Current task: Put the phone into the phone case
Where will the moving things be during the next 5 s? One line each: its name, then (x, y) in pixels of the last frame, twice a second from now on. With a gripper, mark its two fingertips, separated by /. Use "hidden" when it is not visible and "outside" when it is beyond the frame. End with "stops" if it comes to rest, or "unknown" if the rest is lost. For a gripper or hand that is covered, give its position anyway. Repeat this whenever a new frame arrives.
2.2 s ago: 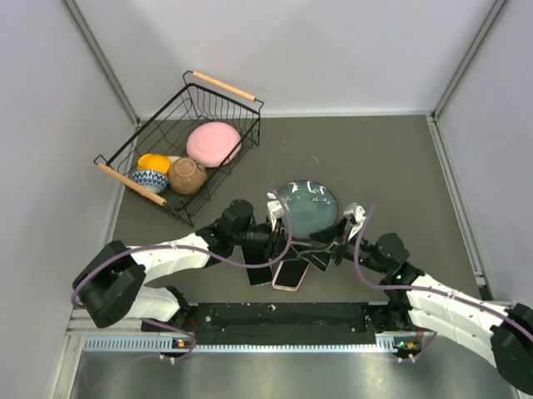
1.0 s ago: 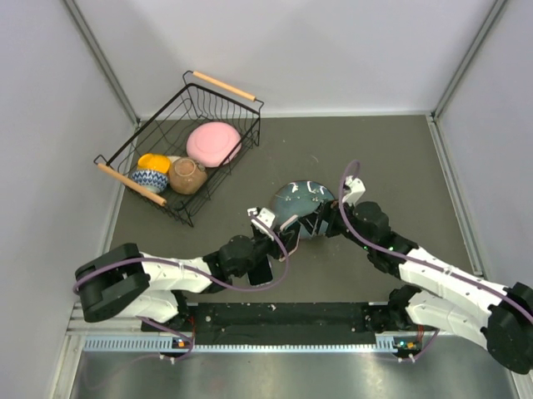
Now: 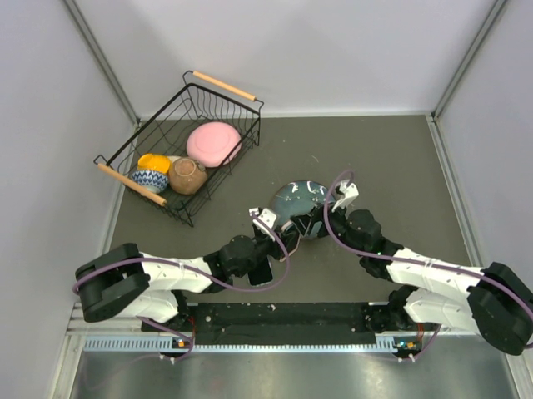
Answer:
phone in pink case: (289, 239) (289, 240) (287, 243) (286, 243) (285, 244) (284, 245) (285, 246) (288, 254) (291, 261) (293, 260) (296, 254)
robot's left gripper: (290, 229)/(294, 231) (290, 230)/(296, 234) (288, 237)/(294, 242) (286, 239)/(293, 244) (284, 241)/(292, 247) (282, 242)/(291, 248) (284, 246)/(287, 248) (288, 254)/(290, 257) (290, 260)/(291, 262) (296, 266)/(296, 268) (298, 243)/(301, 251)
robot's right gripper: (292, 217)/(310, 211) (293, 219)/(311, 216) (290, 224)/(306, 220) (287, 226)/(303, 223) (286, 230)/(301, 227) (285, 229)/(299, 227) (287, 231)/(305, 226) (304, 247)/(320, 231) (303, 280)/(307, 266) (304, 275)/(304, 272) (305, 266)/(305, 265)

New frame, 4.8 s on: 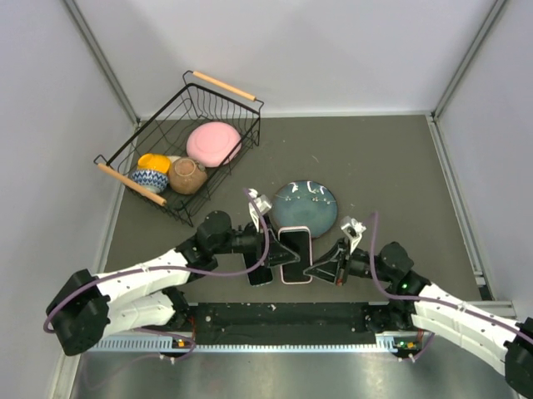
phone in pink case: (295, 255) (297, 251) (299, 251) (298, 252) (295, 258) (293, 265) (293, 266) (292, 266) (290, 266) (291, 257) (292, 250)
robot's left gripper: (297, 249)/(300, 257) (296, 237)/(299, 246) (292, 231)/(295, 239) (293, 230)/(296, 236) (296, 238)/(296, 238) (295, 247)/(295, 248) (295, 248)/(295, 248) (295, 246)/(296, 247) (293, 247)/(294, 248) (291, 235)/(291, 236) (290, 231)/(292, 231)
robot's right gripper: (304, 268)/(304, 268) (306, 264)/(306, 264) (306, 264)/(306, 264) (305, 267)/(305, 267) (305, 265)/(306, 260) (306, 252)/(311, 245) (304, 247)/(305, 246) (304, 247)/(306, 244) (300, 249)/(302, 246) (300, 258)/(301, 255) (299, 254)/(299, 254)

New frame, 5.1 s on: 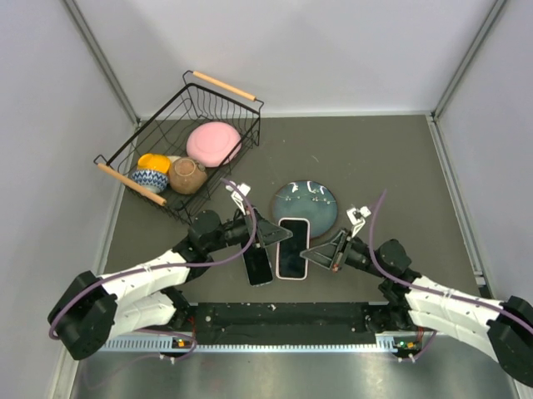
phone in pink case: (292, 249) (298, 247) (296, 255) (294, 264) (288, 269) stops
robot's left gripper: (289, 231)/(292, 233) (287, 244)/(288, 245) (286, 247)/(287, 247) (263, 229)/(280, 237) (233, 221)/(257, 228) (229, 224)/(254, 231) (225, 220)/(251, 227) (219, 220)/(245, 227) (216, 216)/(243, 222) stops
robot's right gripper: (301, 251)/(301, 251) (306, 250)/(306, 250) (305, 252)/(305, 252) (308, 262)/(308, 262) (294, 268)/(294, 268) (294, 266)/(296, 266) (292, 250)/(294, 249) (284, 244)/(284, 244) (284, 243)/(284, 243) (291, 244)/(291, 244) (283, 247)/(283, 247)

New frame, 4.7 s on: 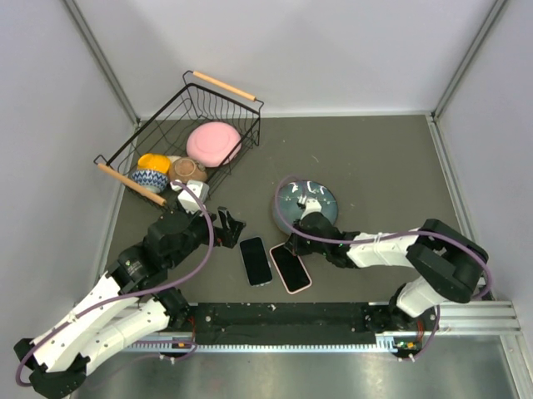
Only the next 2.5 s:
robot's right gripper: (287, 246)/(287, 246) (286, 247)/(286, 247) (297, 234)/(312, 228) (317, 239)/(339, 232) (322, 235)/(344, 229) (327, 229)/(350, 223)

